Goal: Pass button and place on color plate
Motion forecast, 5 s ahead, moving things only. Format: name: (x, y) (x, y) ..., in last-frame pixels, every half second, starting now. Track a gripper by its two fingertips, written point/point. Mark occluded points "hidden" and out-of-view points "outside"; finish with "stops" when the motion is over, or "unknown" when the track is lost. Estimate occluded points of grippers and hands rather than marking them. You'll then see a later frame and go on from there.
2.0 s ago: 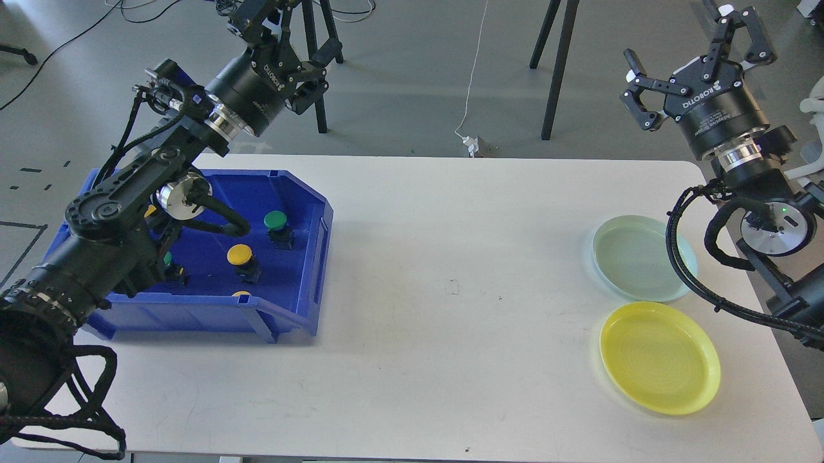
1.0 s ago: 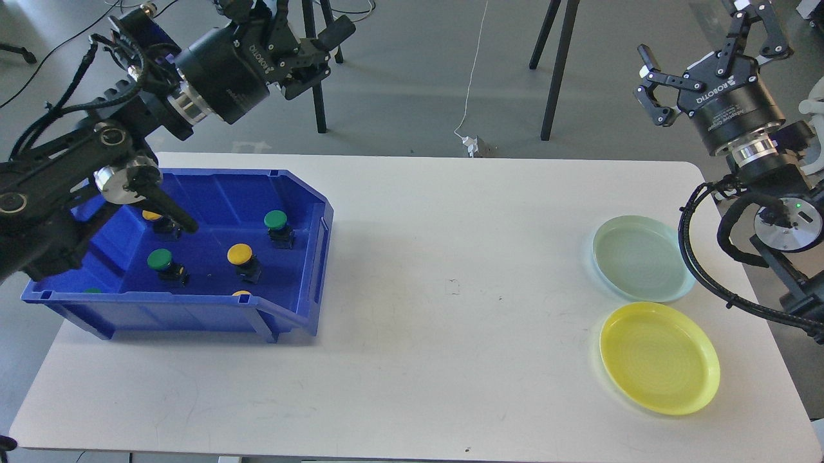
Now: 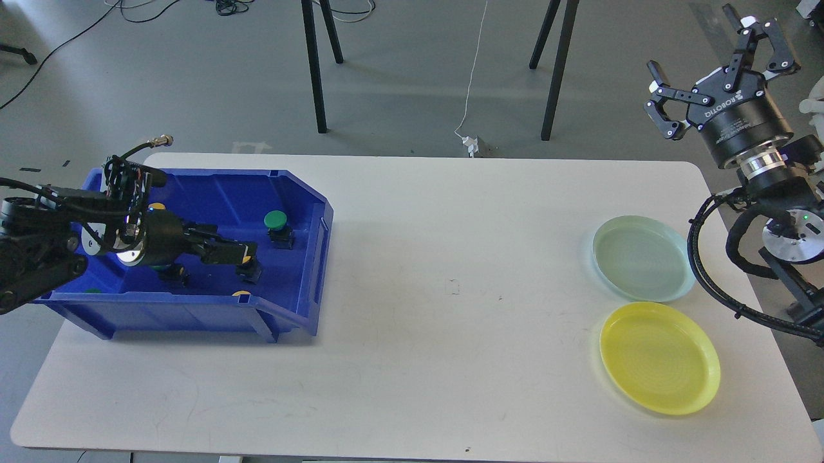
yellow push button: (245, 264) (245, 264) (246, 262) (243, 260) (225, 224) (365, 146) (470, 150) stops
robot's left gripper: (246, 250)/(208, 235) (250, 259)/(212, 245) (255, 260)/(225, 249) (236, 261)/(234, 260) (216, 225)/(214, 225) (335, 145)/(334, 146) (454, 152)/(454, 154) (459, 152)/(458, 154) (460, 151)/(459, 153) (461, 152)/(460, 154) (464, 151)/(460, 165)
robot's right gripper: (725, 9)/(654, 60) (731, 20)/(662, 70) (732, 23)/(663, 72) (731, 30)/(663, 79) (735, 33)/(666, 82) (740, 49)/(676, 103) (618, 153)/(581, 209) (533, 120)/(493, 181) (485, 124)/(463, 167) (475, 139)/(469, 149) (475, 138)/(472, 144)

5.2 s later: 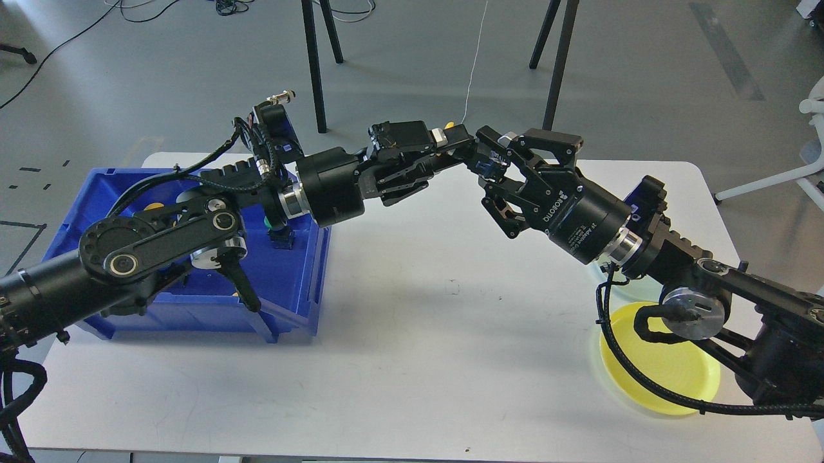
yellow push button: (475, 153) (472, 165) (580, 159) (646, 270) (673, 350) (642, 351) (631, 355) stops
green push button: (167, 266) (167, 266) (167, 266) (167, 266) (167, 266) (167, 266) (167, 266) (167, 266) (169, 266) (175, 253) (232, 188)
robot's left gripper: (465, 148)/(459, 169) (463, 144)/(456, 172) (462, 145)/(455, 179) (457, 129)/(451, 166) (345, 105)/(338, 136) (209, 179)/(178, 181) (169, 232)/(131, 228) (171, 253)/(133, 248) (174, 267)/(142, 263) (162, 264)/(160, 264) (205, 155)/(203, 155)
robot's right gripper: (474, 140)/(471, 146) (472, 153)/(470, 157) (569, 146)/(567, 149) (686, 314)/(684, 317) (701, 340)/(684, 365) (698, 297)/(660, 337) outside/(737, 152) outside/(770, 118) outside/(770, 120) outside/(766, 128) outside/(764, 129)

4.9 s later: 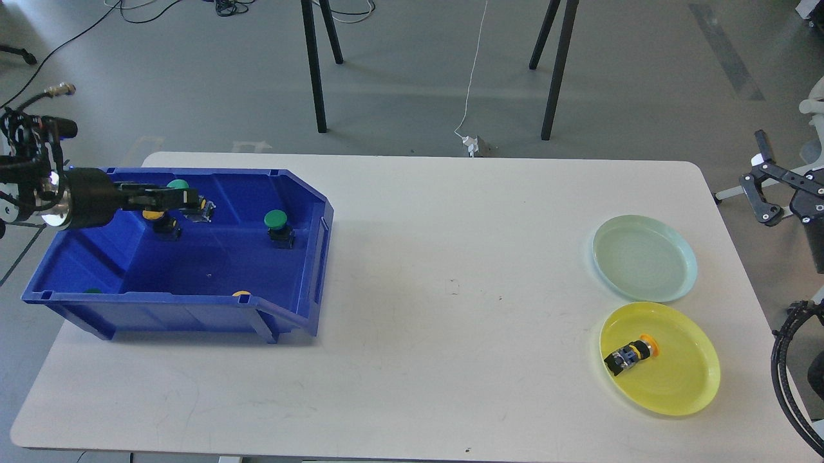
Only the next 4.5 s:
green push button: (191, 201) (421, 129) (456, 152) (457, 152) (457, 150) (455, 150) (470, 147) (509, 149) (677, 200) (654, 251)
robot's left gripper: (183, 190)/(181, 190) (386, 114)/(386, 116) (439, 148)/(439, 151) (440, 147)/(439, 150) (440, 146)/(440, 149) (440, 146)/(440, 150) (437, 134)/(435, 166) (435, 125)/(434, 163) stops
robot's right gripper: outside/(766, 129) (787, 99)/(705, 149) (587, 122)/(536, 178) (511, 120)/(473, 177) (494, 114)/(461, 165) (458, 144)/(448, 162) (458, 146)/(453, 153) (495, 138)/(493, 143) (684, 195)/(679, 197) (681, 239)/(632, 264)

